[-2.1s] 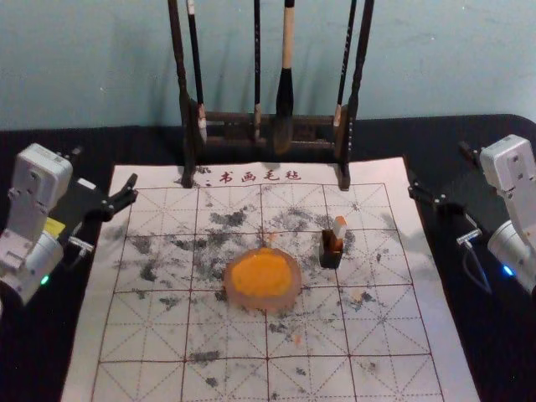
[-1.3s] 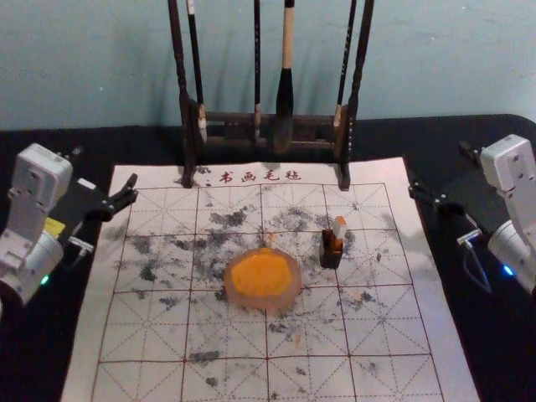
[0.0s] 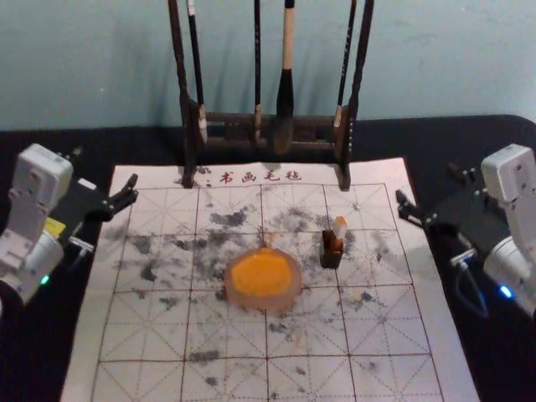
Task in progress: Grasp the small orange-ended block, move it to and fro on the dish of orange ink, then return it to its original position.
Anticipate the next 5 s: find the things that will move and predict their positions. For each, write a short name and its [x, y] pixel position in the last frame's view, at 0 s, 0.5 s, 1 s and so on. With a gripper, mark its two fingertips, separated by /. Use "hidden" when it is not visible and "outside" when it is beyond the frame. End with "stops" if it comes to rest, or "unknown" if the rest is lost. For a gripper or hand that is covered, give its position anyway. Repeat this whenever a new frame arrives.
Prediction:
orange-ended ink stick: [337, 237] [337, 237] [337, 237] [337, 237] [337, 237] [337, 237] [337, 237] [339, 235] [336, 226] [317, 210] [298, 202]
robot's right gripper: [399, 192]/[447, 166] [346, 245]/[389, 218] [321, 227]/[365, 206] [317, 223]/[361, 203] [316, 228]/[360, 206] [318, 226]/[357, 206] [328, 220]/[348, 211] [336, 218]/[343, 215] [338, 202]/[345, 199] [335, 160]/[342, 157] [286, 190]/[291, 184]

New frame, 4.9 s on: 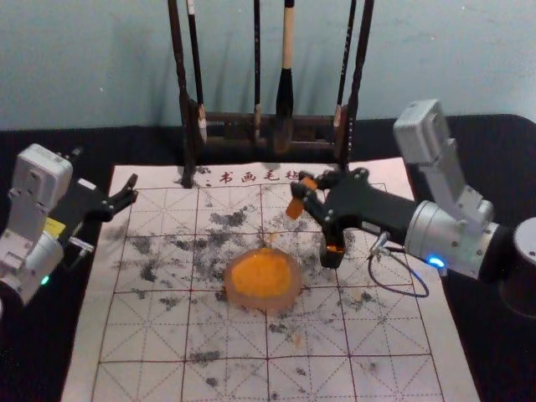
orange-ended ink stick: [301, 198] [284, 219] [267, 241] [264, 244] [261, 246] [262, 246] [266, 249] [271, 256] [267, 266] [256, 268] [253, 261]
robot's right gripper: [295, 182]/[300, 176] [267, 209]/[271, 202] [257, 226]/[260, 220] [255, 229]/[258, 222] [249, 229]/[253, 223] [250, 231]/[253, 225] [257, 231]/[260, 225] [263, 237]/[266, 231] [256, 250]/[259, 243] [243, 252]/[246, 246] [239, 246]/[242, 239]

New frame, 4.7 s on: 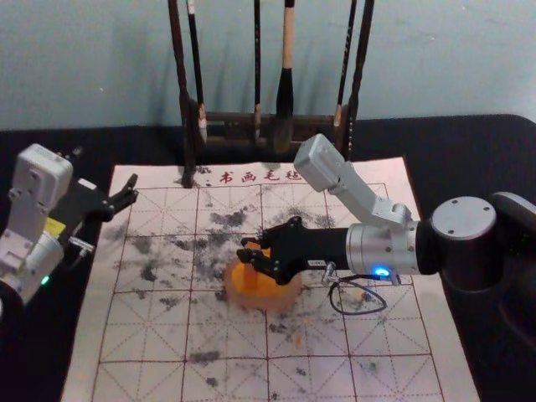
orange-ended ink stick: [251, 266] [254, 258] [262, 252] [273, 251] [274, 261] [264, 267] [255, 263] [257, 254] [270, 249] [273, 258] [266, 260]
robot's right gripper: [239, 249]/[242, 243] [239, 242]/[242, 236] [253, 233]/[256, 227] [262, 235]/[265, 229] [262, 245]/[264, 238] [252, 255]/[254, 248] [242, 248]/[245, 241] [245, 237]/[248, 231] [259, 232]/[263, 226] [262, 243]/[265, 237] [252, 251]/[256, 245]

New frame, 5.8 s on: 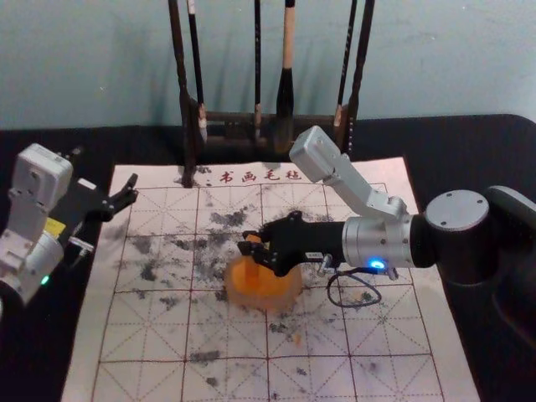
orange-ended ink stick: [252, 260] [261, 254] [265, 248] [280, 203] [331, 191] [345, 213] [346, 222] [343, 227] [339, 233] [337, 239] [336, 240]
robot's right gripper: [241, 242]/[244, 236] [250, 235]/[253, 229] [253, 232]/[257, 226] [274, 184]/[278, 178] [324, 171]/[329, 167] [340, 195]/[346, 191] [340, 203]/[345, 199] [335, 207]/[341, 203] [332, 215]/[338, 212] [329, 222]/[335, 218] [329, 224]/[334, 220]

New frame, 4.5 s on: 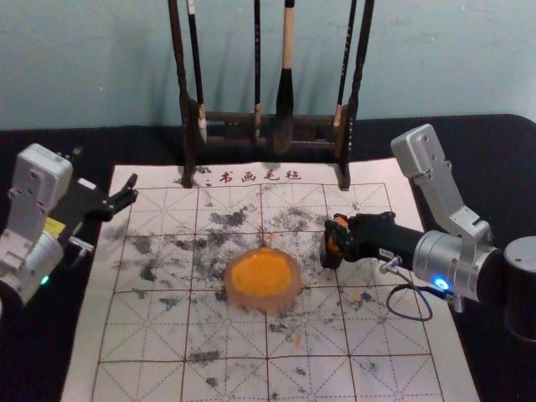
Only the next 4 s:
robot's right gripper: [329, 222]/[335, 218] [329, 224]/[334, 220] [324, 225]/[336, 217] [314, 231]/[344, 211] [312, 222]/[351, 196] [373, 166]/[424, 146] [377, 187]/[427, 166] stops

